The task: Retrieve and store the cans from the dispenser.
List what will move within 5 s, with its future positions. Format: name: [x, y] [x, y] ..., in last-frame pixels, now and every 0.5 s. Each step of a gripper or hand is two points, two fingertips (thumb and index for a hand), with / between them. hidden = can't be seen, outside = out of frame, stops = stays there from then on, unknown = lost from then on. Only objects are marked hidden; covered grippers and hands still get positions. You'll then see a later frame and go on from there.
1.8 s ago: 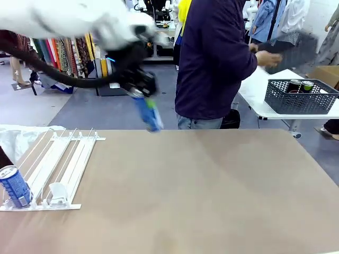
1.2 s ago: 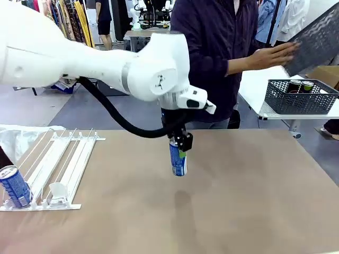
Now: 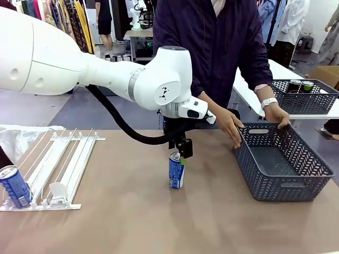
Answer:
blue drink can: [176, 170] [176, 170] [176, 170] [176, 170] [176, 170] [176, 170] [177, 170] [204, 151] [233, 139] [252, 141] [271, 143]
human hand on the left: [244, 127]/[242, 142] [193, 129]/[190, 139] [141, 130]/[138, 136] [138, 132]/[135, 138] [140, 131]/[137, 137] [170, 129]/[167, 135] [187, 152]/[181, 158] [214, 142]/[206, 153] [233, 123]/[226, 135] [237, 118]/[232, 128] [241, 113]/[238, 121]
human hand with wristwatch on the right: [279, 128]/[288, 128] [242, 128]/[249, 131] [206, 129]/[210, 134] [211, 130]/[214, 136] [210, 128]/[213, 133] [212, 128]/[215, 134] [225, 128]/[228, 133] [237, 128]/[240, 133] [237, 129]/[240, 134] [234, 129]/[237, 134] [230, 128]/[233, 133]
robot's left gripper: [185, 170]/[174, 157] [182, 113]/[168, 107] [76, 60]/[68, 74] outside outside outside outside [11, 143]/outside [5, 150]/outside [9, 157]/outside [18, 172]/outside

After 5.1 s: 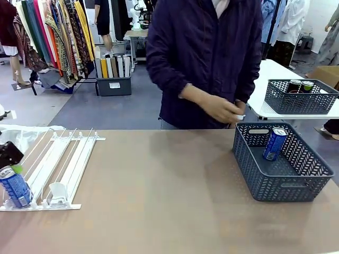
blue drink can: [15, 187] [15, 187] [15, 187] [15, 187] [7, 178] hidden hidden hidden [151, 154] [170, 168] [180, 172]
human hand on the left: [242, 112]/[239, 120] [202, 119]/[199, 127] [162, 127]/[159, 134] [143, 130]/[140, 137] [146, 130]/[142, 136] [156, 130]/[153, 136] [165, 130]/[162, 137] [167, 131]/[164, 137] [160, 130]/[157, 137] [156, 130]/[153, 137] [156, 130]/[152, 137]
human hand with wristwatch on the right: [229, 128]/[233, 133] [217, 129]/[220, 134] [205, 129]/[208, 135] [203, 129]/[206, 135] [208, 128]/[211, 134] [216, 128]/[220, 134] [226, 129]/[229, 135] [228, 130]/[231, 136] [218, 130]/[220, 136] stops
robot's left gripper: [21, 176]/outside [25, 182]/outside [27, 184]/[1, 185] [21, 186]/[4, 186] [15, 177]/outside outside outside outside [141, 143]/[125, 143] [188, 173]/[172, 172] [191, 175]/[175, 174]

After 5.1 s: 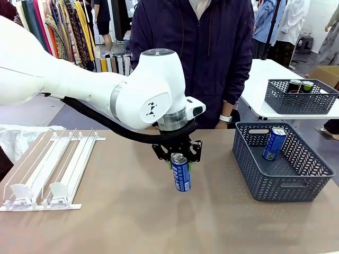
blue drink can: [181, 173] [179, 174] [176, 175] [175, 176] [175, 176] [175, 176] [201, 171] [234, 164] [266, 158] stops
human hand on the left: [156, 130]/[153, 137] [156, 130]/[153, 137] [156, 131]/[153, 137] [155, 131]/[152, 137] [155, 130]/[152, 137] [173, 137]/[158, 151] [203, 139]/[192, 156] [235, 140]/[233, 158] [267, 140]/[274, 159] [241, 126]/[244, 139] [200, 109]/[197, 113]
human hand with wristwatch on the right: [215, 130]/[218, 136] [215, 130]/[217, 136] [214, 130]/[217, 136] [214, 130]/[216, 136] [213, 130]/[216, 136] [214, 128]/[216, 134] [219, 128]/[221, 133] [225, 127]/[227, 133] [231, 127]/[233, 132] [225, 127]/[228, 133] [217, 128]/[220, 133]
robot's left gripper: [192, 175]/[175, 173] [186, 182]/[170, 180] [185, 180]/[169, 178] [192, 178]/[168, 174] [188, 154]/[161, 151] [107, 118]/[95, 135] [4, 120]/[9, 152] [9, 121]/[12, 152] stops

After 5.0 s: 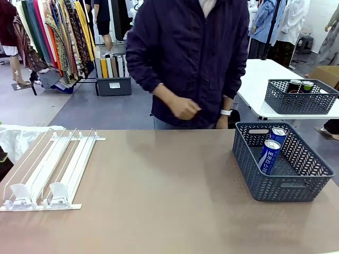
blue drink can: [275, 144] [275, 144] [275, 144] [275, 144] [272, 138] [284, 90] [283, 64] [269, 73] [268, 77] stops
blue drink can: [269, 158] [269, 158] [269, 158] [269, 158] [268, 149] [290, 93] [295, 63] [279, 75] [278, 79] stops
dark gray plastic basket: [282, 161] [282, 161] [282, 161] [282, 161] [280, 154] [296, 98] [298, 67] [282, 77] [281, 81] stops
human hand on the left: [200, 109]/[197, 113] [201, 111]/[197, 115] [201, 112]/[198, 117] [202, 114]/[199, 119] [227, 119]/[230, 133] [272, 81]/[276, 93] [290, 60]/[292, 67] [282, 71]/[283, 75] [253, 78]/[252, 84] [181, 119]/[178, 125] [151, 130]/[148, 136]
human hand with wristwatch on the right: [217, 128]/[220, 133] [228, 125]/[233, 129] [240, 122]/[247, 125] [252, 120]/[260, 121] [265, 118]/[274, 119] [278, 75]/[286, 76] outside outside outside [222, 125]/[226, 128] [211, 128]/[214, 132]

